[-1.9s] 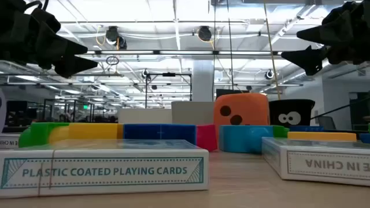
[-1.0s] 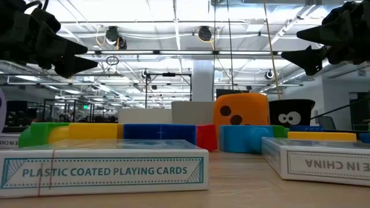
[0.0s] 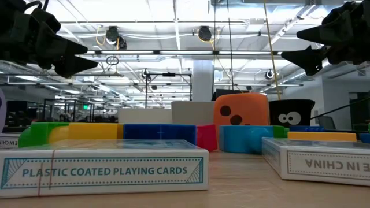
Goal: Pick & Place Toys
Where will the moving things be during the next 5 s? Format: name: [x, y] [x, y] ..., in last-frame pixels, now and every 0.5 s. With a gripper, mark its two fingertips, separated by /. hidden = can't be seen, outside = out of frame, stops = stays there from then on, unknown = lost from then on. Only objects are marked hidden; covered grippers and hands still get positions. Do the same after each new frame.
robot's right gripper: [296, 43]/[282, 59] [296, 43]/[282, 59] [296, 43]/[282, 59] [296, 43]/[282, 58] [300, 4]/[283, 29] [297, 10]/[282, 34] outside/[279, 27] outside/[264, 23] outside/[261, 16] outside/[261, 16] outside/[261, 9]

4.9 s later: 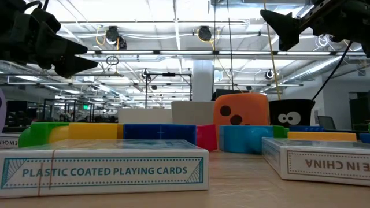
brown-printed playing card box: [327, 161] [327, 161] [327, 161] [327, 161] [327, 161] [327, 161] [327, 161] [326, 161] [312, 160] [267, 157] [263, 157]
black bucket with eyes: [291, 119] [291, 119] [290, 119] [289, 119] [289, 119] [289, 119] [289, 119] [286, 119] [282, 118] stops
robot's right gripper: outside/[261, 12] outside/[265, 18] outside outside outside outside outside/[325, 13] [353, 78]/[290, 87] outside/[280, 128] [311, 118]/[245, 91] [320, 151]/[249, 131]

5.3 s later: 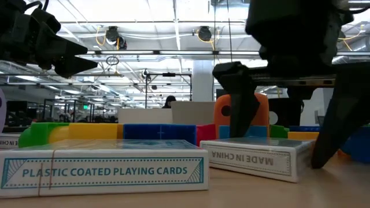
brown-printed playing card box: [257, 158] [264, 107] [257, 18] [219, 17] [209, 59] [203, 83] [202, 82] [202, 82] hidden hidden hidden
robot's right gripper: [328, 184]/[253, 162] [318, 154]/[262, 146] outside/[244, 9] [215, 47]/[210, 49] [213, 87]/[210, 88] [210, 83]/[209, 85] [210, 82]/[208, 85] [196, 66]/[197, 70] [192, 86]/[197, 88] [199, 105]/[208, 105] [199, 106]/[210, 106]

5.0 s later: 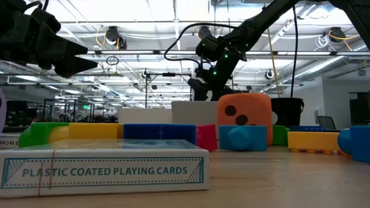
robot's left gripper: [98, 64]/[88, 51] [98, 64]/[88, 51] [98, 64]/[88, 51] [98, 64]/[88, 51] [98, 64]/[88, 51] [98, 64]/[88, 51] [98, 64]/[88, 51] [98, 64]/[88, 51] [98, 64]/[88, 51] [98, 58]/[88, 44] [100, 51]/[95, 21]
robot's right gripper: [199, 106]/[210, 106] [198, 107]/[210, 106] [191, 82]/[201, 83] [194, 42]/[197, 48] [250, 4]/[238, 20] [303, 15]/[284, 31] [306, 54]/[289, 62] [305, 40]/[288, 50] [297, 55]/[284, 62] stops

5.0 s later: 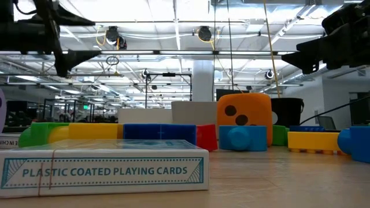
black-printed playing card box: [5, 140] [13, 132] [21, 123] [25, 120] [37, 118] [69, 86] [132, 45] [170, 59] [183, 83] [186, 97] hidden
robot's left gripper: [100, 51]/[95, 21] [97, 67]/[106, 34] [17, 140]/[48, 132] [29, 147]/[52, 146] outside [48, 106]/[51, 104] [163, 45]/[166, 40] [181, 76]/[184, 73] [191, 98]/[194, 96] [191, 107]/[198, 102] [189, 106]/[198, 100]

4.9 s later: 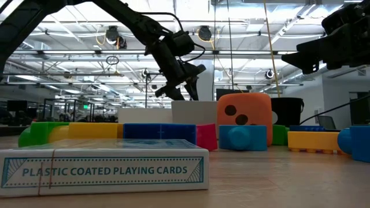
teal-printed playing card box: [103, 167] [103, 167] [103, 167] [103, 167] [103, 167] [107, 168] [111, 170] [131, 132] [136, 123] [148, 94] [178, 21]
yellow block: [86, 138] [86, 138] [86, 138] [86, 138] [86, 138] [86, 138] [86, 138] [46, 137] [37, 136] stops
green block: [45, 137] [45, 137] [45, 137] [45, 137] [45, 137] [45, 137] [45, 137] [10, 136] [1, 136] stops
robot's left gripper: [188, 107]/[198, 103] [195, 58]/[203, 47] outside [156, 63]/[166, 37] [160, 100]/[168, 77] [156, 93]/[141, 44] [141, 144]/[95, 147] [117, 161]/[118, 177] [132, 159]/[140, 168] [124, 153]/[126, 153] [186, 29]/[191, 24]

